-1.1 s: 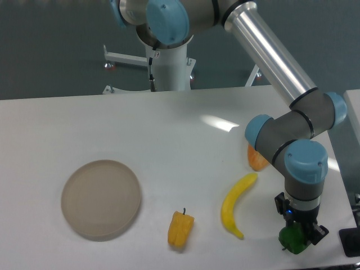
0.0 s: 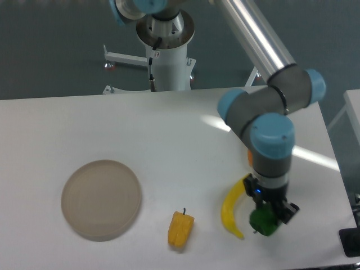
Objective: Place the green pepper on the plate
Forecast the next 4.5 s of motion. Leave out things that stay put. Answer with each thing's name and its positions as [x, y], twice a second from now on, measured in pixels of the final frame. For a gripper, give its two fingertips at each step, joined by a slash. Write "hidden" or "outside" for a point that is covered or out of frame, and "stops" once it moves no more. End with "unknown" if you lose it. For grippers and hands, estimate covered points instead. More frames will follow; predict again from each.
green pepper: [265, 219] [202, 196] [142, 193] [111, 194] [100, 193] [96, 192] stops
gripper: [272, 217]/[263, 210] [210, 190]/[201, 185] [146, 187]/[136, 184] [114, 190]/[105, 187] [105, 189]/[96, 186] [101, 189]/[92, 185] [99, 191]/[91, 186] [105, 193]/[87, 181] [125, 194]/[99, 179] [204, 190]/[176, 175]

